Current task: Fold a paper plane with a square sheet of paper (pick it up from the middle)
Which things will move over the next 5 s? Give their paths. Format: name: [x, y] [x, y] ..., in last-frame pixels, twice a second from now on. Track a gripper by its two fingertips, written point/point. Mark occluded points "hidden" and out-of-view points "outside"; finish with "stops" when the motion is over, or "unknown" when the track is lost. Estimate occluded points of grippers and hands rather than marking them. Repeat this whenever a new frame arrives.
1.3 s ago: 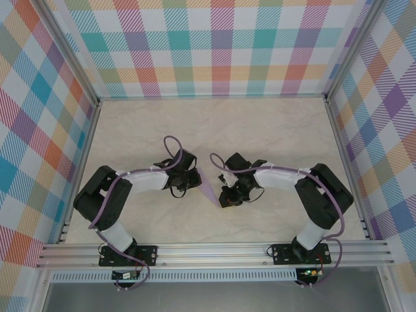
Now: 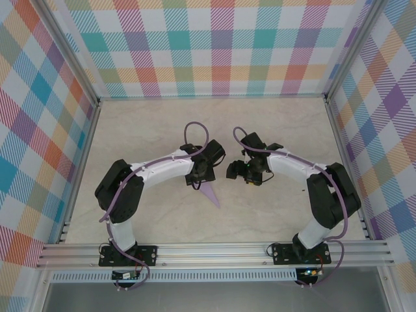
purple paper plane: [202, 183] [202, 183] [202, 183] [202, 183] [205, 183] [209, 182] [213, 182] [213, 182] [214, 183] [216, 183] [218, 182]
robot's left gripper: [194, 180]/[207, 177] [195, 180]/[210, 178] [193, 181]/[204, 179] [195, 185]/[196, 184] [205, 172]/[205, 172] [218, 167]/[218, 167] [204, 182]/[204, 182] [203, 183]/[203, 183] [205, 183]/[205, 183] [205, 184]/[205, 184] [199, 185]/[207, 182]
robot's right gripper: [230, 177]/[246, 181] [231, 179]/[247, 183] [232, 179]/[248, 184] [232, 180]/[248, 185] [235, 176]/[250, 182] [239, 169]/[255, 176] [225, 178]/[237, 181] [214, 186]/[224, 186] [213, 190]/[223, 190] [214, 193]/[223, 192] [218, 194]/[221, 194]

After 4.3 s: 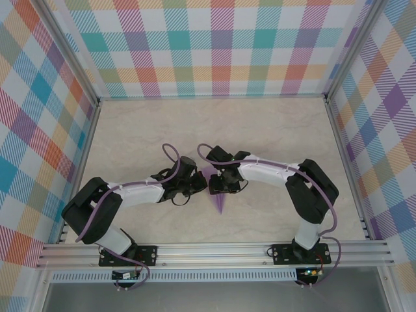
purple paper plane: [214, 184] [217, 183] [220, 181] [222, 181] [224, 176] [222, 159] [221, 154] stops
robot's left gripper: [205, 183]/[205, 183] [204, 184]/[206, 183] [187, 183]/[202, 176] [171, 189]/[192, 180] [170, 189]/[191, 180] [166, 190]/[188, 181] [164, 185]/[186, 176] [150, 171]/[171, 159] [121, 161]/[144, 151] [111, 173]/[134, 164] [123, 161]/[146, 157]
robot's right gripper: [214, 192]/[223, 191] [215, 194]/[222, 194] [223, 190]/[224, 189] [225, 191]/[228, 190] [226, 190]/[228, 190] [222, 165]/[224, 165] [220, 163]/[224, 163] [220, 137]/[240, 140] [277, 137]/[300, 143] [280, 158]/[303, 162] [272, 151]/[295, 151]

